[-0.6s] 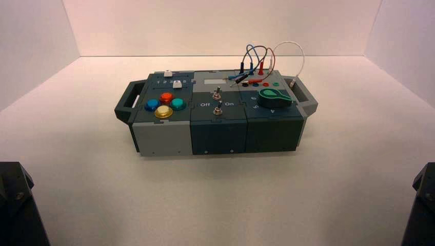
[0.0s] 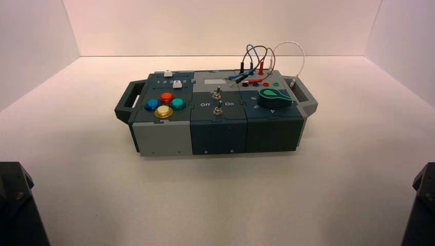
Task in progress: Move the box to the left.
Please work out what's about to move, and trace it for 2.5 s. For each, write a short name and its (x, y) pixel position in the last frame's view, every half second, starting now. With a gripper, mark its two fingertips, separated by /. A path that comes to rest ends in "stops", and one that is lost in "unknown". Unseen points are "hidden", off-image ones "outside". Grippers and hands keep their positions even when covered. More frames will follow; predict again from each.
grey control box with buttons and wires: (216, 111) (216, 111) (216, 111) (218, 111) (236, 110) (277, 109)
robot's left gripper: outside (65, 17)/(65, 17) (90, 73)/(90, 73) (108, 103)/(108, 103) (136, 105)/(136, 105) (186, 98)/(186, 98)

